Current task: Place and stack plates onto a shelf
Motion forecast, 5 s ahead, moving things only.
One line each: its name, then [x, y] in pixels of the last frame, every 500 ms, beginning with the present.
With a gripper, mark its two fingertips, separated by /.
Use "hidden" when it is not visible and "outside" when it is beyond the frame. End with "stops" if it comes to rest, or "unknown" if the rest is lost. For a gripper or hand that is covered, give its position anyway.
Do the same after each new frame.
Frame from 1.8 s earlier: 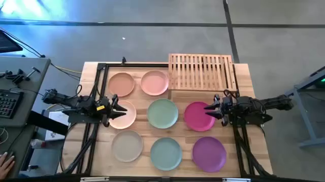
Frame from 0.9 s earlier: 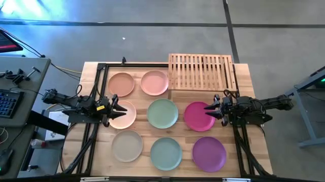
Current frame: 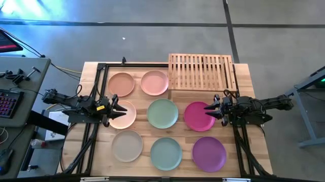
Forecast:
robot's left gripper: [127, 111]/[126, 114] [127, 111]/[126, 114] [127, 109]/[127, 111] [127, 104]/[126, 105] [124, 97]/[123, 98] [121, 90]/[121, 92] [113, 80]/[112, 82] [120, 79]/[120, 81] [130, 92]/[131, 94] [134, 95]/[135, 97] [135, 96]/[135, 98]
robot's right gripper: [205, 113]/[204, 109] [205, 113]/[204, 109] [205, 113]/[204, 109] [205, 113]/[204, 109] [205, 112]/[204, 109] [208, 108]/[206, 105] [219, 100]/[217, 96] [208, 96]/[207, 92] [196, 106]/[197, 102] [191, 115]/[193, 112] [189, 120]/[191, 118]

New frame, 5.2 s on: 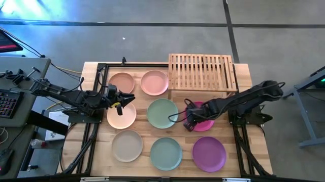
magenta plate: [199, 116] [199, 116] [199, 116] [198, 117] [195, 121] [192, 121] [187, 116] [186, 105] [190, 88] [194, 71] [206, 64]
robot's left gripper: [135, 96]/[135, 98] [135, 96]/[135, 98] [135, 96]/[135, 98] [134, 95]/[135, 97] [134, 92]/[135, 94] [133, 88]/[135, 90] [135, 93]/[136, 95] [135, 96]/[136, 98] stops
robot's right gripper: [188, 122]/[190, 119] [185, 124]/[188, 122] [186, 125]/[188, 123] [189, 125]/[189, 125] [186, 128]/[186, 128] [181, 127]/[181, 127] [176, 124]/[176, 124] [176, 113]/[176, 113] [185, 96]/[185, 96] [187, 79]/[187, 79] [199, 73]/[199, 73]

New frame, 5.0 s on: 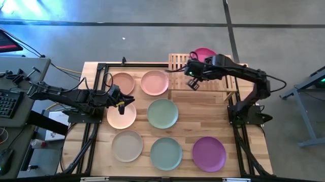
magenta plate: [206, 64] [219, 69] [220, 70] [220, 72] stops
robot's left gripper: [134, 98]/[135, 100] [133, 95]/[134, 97] [133, 95]/[134, 96] [133, 95]/[134, 96] [133, 95]/[134, 96] [133, 94]/[134, 96] [130, 88]/[132, 90] [137, 91]/[139, 92] [144, 98]/[146, 99] [147, 101]/[149, 101] [148, 104]/[150, 105]
robot's right gripper: [199, 73]/[199, 73] [213, 78]/[213, 78] [211, 79]/[211, 79] [209, 82]/[209, 82] [207, 83]/[209, 81] [203, 78]/[207, 75] [202, 72]/[206, 70] stops

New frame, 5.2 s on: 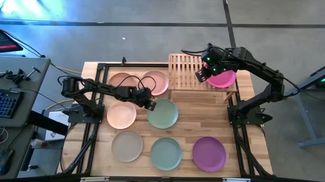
light green plate: [162, 113] [162, 113] [161, 117] [157, 116] [153, 109] [150, 100] [150, 92] [154, 92] [156, 92] [157, 93] [165, 90]
robot's left gripper: [149, 105]/[150, 106] [150, 107]/[151, 108] [151, 109]/[151, 109] [147, 106]/[147, 106] [143, 97]/[143, 97] [137, 86]/[137, 86] [138, 81]/[138, 81] [142, 81]/[142, 81] [144, 81]/[144, 81] [144, 81]/[145, 81] [145, 82]/[146, 85]
robot's right gripper: [202, 73]/[206, 71] [202, 73]/[206, 71] [201, 73]/[205, 71] [190, 78]/[193, 75] [182, 86]/[184, 83] [170, 89]/[172, 85] [165, 87]/[168, 83] [167, 85]/[170, 81] [168, 83]/[169, 83] [169, 84]/[169, 84] [172, 85]/[172, 85]

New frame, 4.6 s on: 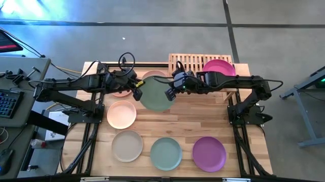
light green plate: [157, 94] [167, 89] [178, 85] [192, 78] [210, 69] [219, 68] [221, 69] [221, 70] [221, 71] stops
robot's left gripper: [144, 81]/[145, 82] [145, 82]/[147, 84] [142, 79]/[144, 81] [142, 79]/[143, 81] [142, 77]/[143, 80] [141, 75]/[143, 77] stops
robot's right gripper: [169, 84]/[170, 84] [172, 85]/[172, 85] [186, 79]/[186, 79] [209, 67]/[209, 67] [226, 66]/[226, 66] [233, 72]/[233, 72] [232, 76]/[232, 76] [233, 76]/[234, 76] [233, 75]/[235, 76] [231, 78]/[234, 80] [232, 79]/[234, 81]

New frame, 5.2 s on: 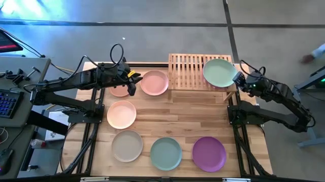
robot's left gripper: [141, 75]/[143, 78] [138, 79]/[140, 82] [142, 92]/[143, 95] [145, 104]/[147, 107] [148, 111]/[150, 114] [151, 113]/[153, 115] stops
robot's right gripper: [232, 79]/[235, 81] [228, 72]/[230, 74] [224, 70]/[224, 69] [213, 91]/[211, 89] [209, 117]/[207, 114] [205, 130]/[204, 126] [201, 137]/[200, 134] [200, 139]/[199, 136] [200, 140]/[199, 136] [201, 139]/[200, 137] [202, 139]/[202, 139]

